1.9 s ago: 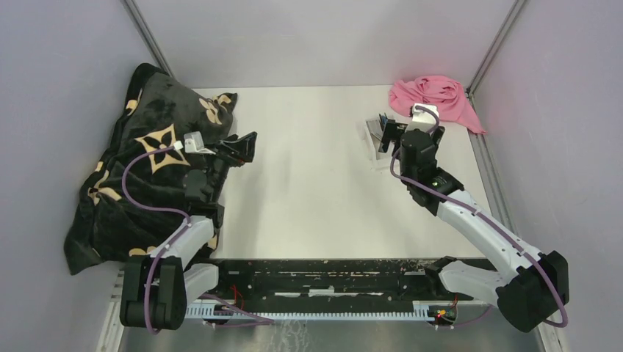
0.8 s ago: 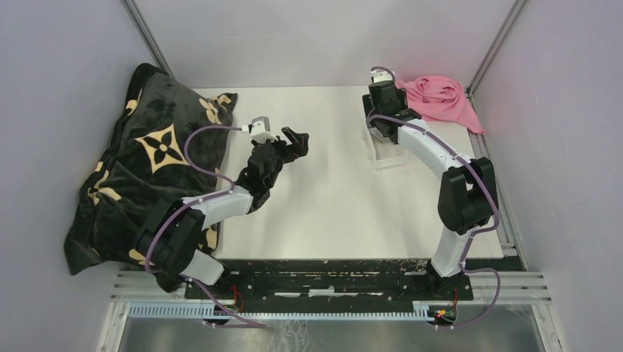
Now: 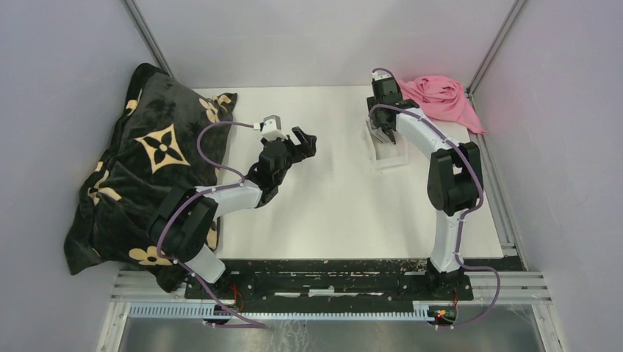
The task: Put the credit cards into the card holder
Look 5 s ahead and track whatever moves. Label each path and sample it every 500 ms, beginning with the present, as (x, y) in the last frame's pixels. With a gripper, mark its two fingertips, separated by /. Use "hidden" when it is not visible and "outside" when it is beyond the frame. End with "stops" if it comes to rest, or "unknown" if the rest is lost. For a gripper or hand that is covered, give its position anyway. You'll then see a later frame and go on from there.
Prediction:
black card holder: (387, 128) (387, 128) (391, 128) (385, 136) (375, 142) (364, 143) (349, 151) (339, 154) (334, 157) (330, 166) (337, 171)
robot's left gripper: (294, 142)/(314, 137) (295, 144)/(316, 138) (297, 145)/(318, 140) (298, 147)/(318, 144) (325, 166)/(340, 171) (332, 166)/(345, 169) (335, 158)/(348, 161) (333, 153)/(339, 154) (330, 156)/(331, 156) (322, 165)/(323, 165) (335, 167)/(336, 167)
robot's right gripper: (380, 123)/(396, 120) (386, 123)/(390, 123) (394, 120)/(394, 120) (398, 115)/(398, 115) (384, 143)/(384, 143) (374, 147)/(374, 147) (359, 155)/(359, 155) (348, 158)/(348, 158) (346, 163)/(346, 164) (348, 171)/(358, 172) (339, 185)/(353, 180)

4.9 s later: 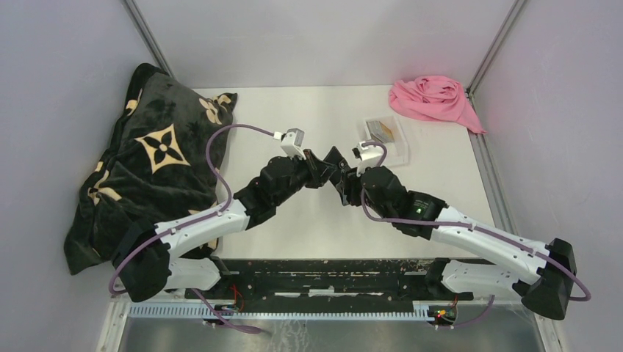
black card holder: (337, 169) (336, 182) (338, 183) (335, 184) (332, 184) (330, 182) (337, 185) (342, 188) (341, 185) (345, 190) (342, 190)
robot's left gripper: (334, 166)/(335, 166) (333, 178)/(335, 178) (335, 179)/(337, 179) (334, 181)/(335, 181) (332, 180)/(334, 181) (332, 178)/(333, 178) (339, 181)/(341, 182) (335, 186)/(337, 186) (337, 181)/(338, 181) (342, 187)/(344, 186) (326, 180)/(342, 176)
robot's right gripper: (337, 185)/(351, 181) (341, 182)/(356, 176) (339, 184)/(353, 178) (338, 184)/(352, 177) (337, 181)/(348, 174) (336, 175)/(343, 171) (349, 162)/(349, 162) (365, 151)/(365, 151) (363, 159)/(364, 159) (358, 168)/(369, 167) (353, 176)/(363, 175)

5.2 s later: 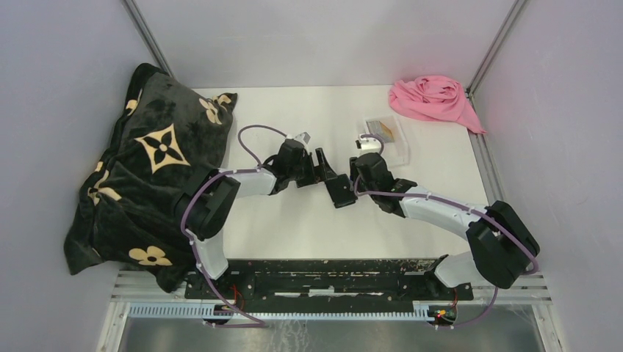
robot's left gripper: (318, 181)/(336, 176) (319, 182)/(329, 180) (324, 186)/(330, 185) (326, 188)/(332, 187) (332, 165)/(340, 164) (346, 139)/(354, 137) (352, 142)/(358, 141) (359, 141)/(365, 139) stops
robot's right gripper: (351, 177)/(360, 176) (347, 180)/(349, 180) (340, 166)/(348, 164) (362, 125)/(381, 125) (369, 119)/(387, 119) (374, 125)/(391, 127) (373, 126)/(389, 129) (372, 125)/(386, 130) (372, 125)/(382, 129) stops

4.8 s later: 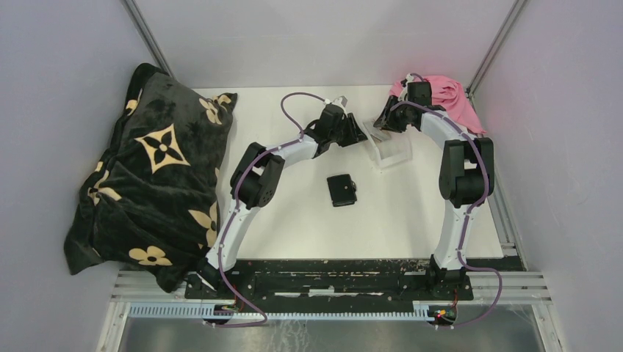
gold credit card: (386, 129) (386, 128) (386, 129) (388, 131) (388, 129) (389, 128) (393, 126) (389, 137) (375, 182) (364, 205) (360, 203)
robot's left gripper: (362, 141)/(368, 139) (364, 139)/(369, 138) (364, 140)/(369, 138) (364, 139)/(369, 138) (362, 139)/(368, 137) (363, 119)/(369, 118) (358, 124)/(365, 122) (349, 129)/(358, 129) (359, 172)/(365, 180) (355, 185)/(360, 195) (356, 194)/(358, 204)
robot's right gripper: (374, 125)/(381, 128) (372, 121)/(376, 123) (375, 122)/(375, 122) (383, 127)/(383, 127) (391, 126)/(391, 126) (391, 127)/(391, 127) (395, 117)/(395, 117) (395, 130)/(395, 130) (382, 181)/(382, 181) (374, 200)/(374, 200) (369, 197)/(369, 197)

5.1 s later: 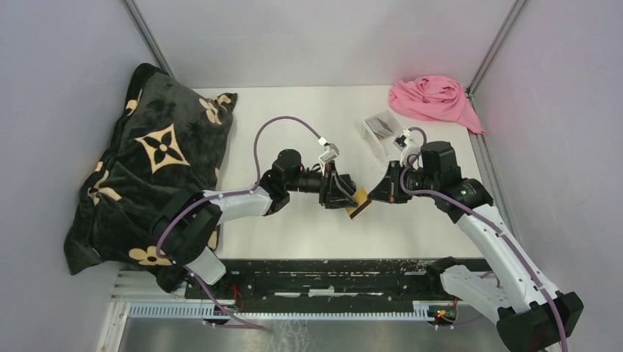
gold credit card: (358, 202) (357, 203) (353, 192) (350, 180) (348, 179) (347, 179) (346, 180) (349, 184) (353, 186) stops
robot's left gripper: (356, 197)/(358, 204) (356, 204)/(356, 204) (353, 190)/(353, 190) (349, 180)/(349, 180) (351, 181)/(351, 181) (346, 178)/(348, 175) (325, 180)/(330, 177) (322, 191)/(325, 190) stops
robot's right gripper: (368, 196)/(368, 196) (366, 194)/(366, 194) (368, 187)/(376, 187) (360, 182)/(370, 180) (352, 179)/(358, 179) (350, 176)/(350, 176) (348, 176)/(348, 176) (346, 181)/(346, 181) (355, 181)/(355, 181) stops

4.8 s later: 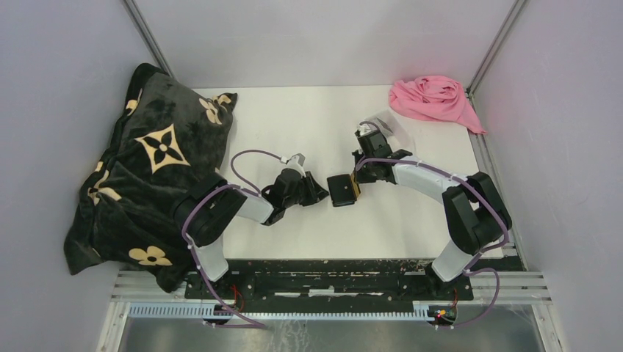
gold credit card: (355, 186) (357, 186) (356, 186) (356, 186) (356, 186) (355, 186) (355, 186) (355, 186) (354, 186) (352, 185) (343, 184)

